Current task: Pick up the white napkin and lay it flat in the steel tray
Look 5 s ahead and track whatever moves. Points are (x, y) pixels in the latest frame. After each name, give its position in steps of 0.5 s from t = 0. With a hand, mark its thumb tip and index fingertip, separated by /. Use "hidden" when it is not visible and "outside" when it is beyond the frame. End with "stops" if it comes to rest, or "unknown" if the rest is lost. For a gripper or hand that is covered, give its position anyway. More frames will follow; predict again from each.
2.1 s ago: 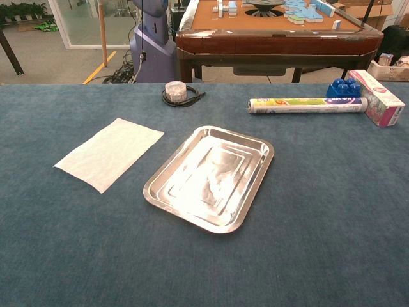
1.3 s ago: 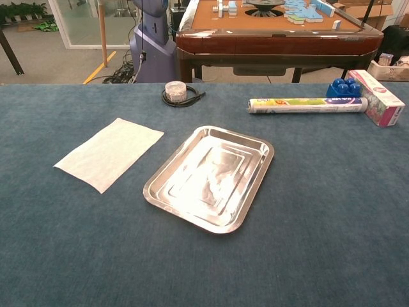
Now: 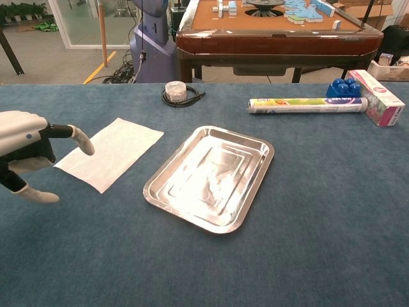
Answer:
left robot hand: (58, 199)/(91, 153) (75, 201)/(105, 162) (79, 195)/(102, 163) (80, 188)/(98, 162) (77, 186)/(94, 164) (76, 187)/(90, 167) (78, 187)/(88, 171) (81, 186)/(89, 171) (84, 183)/(90, 168) (87, 183)/(92, 169) (89, 179)/(92, 171)

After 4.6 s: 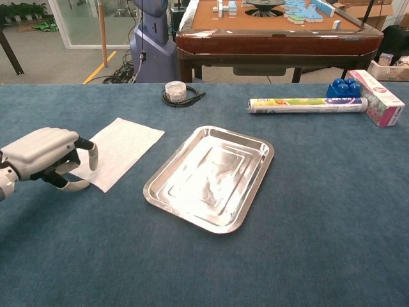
white napkin: (111, 152) (112, 150) (113, 148) (115, 147) (122, 148) (125, 138) (126, 129) (141, 136) (145, 131) (141, 125) (153, 114)
left robot hand: (88, 183)/(93, 169) (89, 178)/(92, 171) (88, 170)/(91, 165) (90, 163)/(92, 158) (94, 153)/(96, 149) (98, 136)/(101, 132) (113, 121)/(115, 117) (111, 126)/(114, 122) (118, 105)/(120, 102) (129, 87)/(131, 83) (143, 67)/(145, 62)

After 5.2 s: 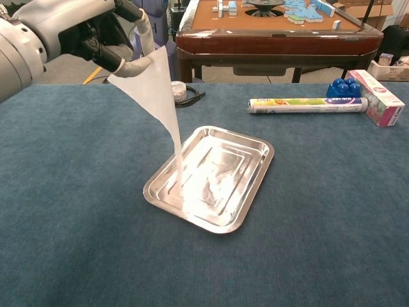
white napkin: (159, 109) (175, 120) (174, 153) (175, 178) (176, 183) (180, 185) (183, 189) (192, 188) (197, 185) (202, 180) (212, 179)
left robot hand: (149, 60)/(150, 55) (151, 75)/(153, 72) (141, 127)/(144, 124) (130, 163)/(135, 159) (131, 180)/(135, 176) (134, 187)/(137, 184) (141, 200)/(144, 196) (154, 205)/(158, 201) (164, 205)/(167, 201) (171, 205)/(174, 201) (188, 202)/(191, 198)

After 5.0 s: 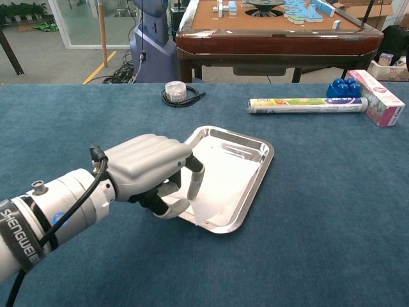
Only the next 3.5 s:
left robot hand: (188, 202)/(191, 198) (196, 204)/(206, 191) (192, 208)/(204, 191) (182, 210)/(200, 198) (177, 218)/(206, 204) (179, 218)/(207, 204) (169, 207)/(198, 192) (153, 190)/(185, 173)

